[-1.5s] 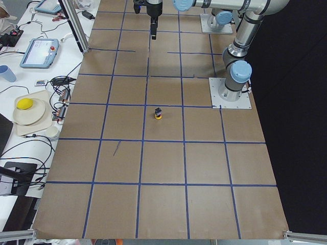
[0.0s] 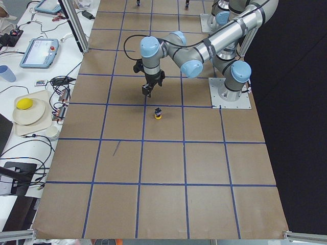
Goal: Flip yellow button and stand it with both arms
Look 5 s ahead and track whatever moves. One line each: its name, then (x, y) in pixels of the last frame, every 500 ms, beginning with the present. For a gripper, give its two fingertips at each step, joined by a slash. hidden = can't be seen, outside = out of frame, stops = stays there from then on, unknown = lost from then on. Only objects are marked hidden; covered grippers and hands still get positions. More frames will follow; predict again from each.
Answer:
yellow push button with black body: (158, 113) (158, 113) (158, 113) (158, 113) (158, 113) (157, 114) hidden hidden (163, 22) hidden hidden
robot's left gripper: (150, 97)/(160, 87) (151, 110)/(163, 102) (149, 115)/(162, 109) (153, 118)/(164, 111) (153, 118)/(163, 112) (156, 116)/(161, 113) (157, 103)/(162, 99) (161, 66)/(164, 61) (163, 27)/(165, 20) (161, 7)/outside (163, 5)/outside

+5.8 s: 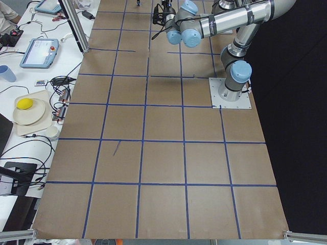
robot's left gripper: (164, 4)/outside (164, 4)/outside (164, 3)/outside (164, 3)/outside (164, 3)/outside (164, 4)/outside (163, 9)/outside (163, 18)/(166, 3) (163, 22)/(165, 6) (161, 32)/(163, 16) (155, 45)/(155, 32)

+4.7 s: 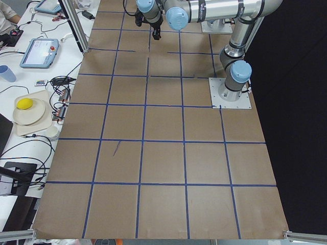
robot's left gripper: (159, 38)/(161, 22) (154, 47)/(154, 34) (153, 46)/(152, 35) (149, 46)/(148, 35) (149, 46)/(147, 36) (149, 45)/(148, 34) (151, 45)/(151, 34) stops
robot's right gripper: outside outside (160, 1)/outside (160, 0)/outside (159, 0)/outside (159, 2)/outside (162, 1)/outside outside outside outside outside

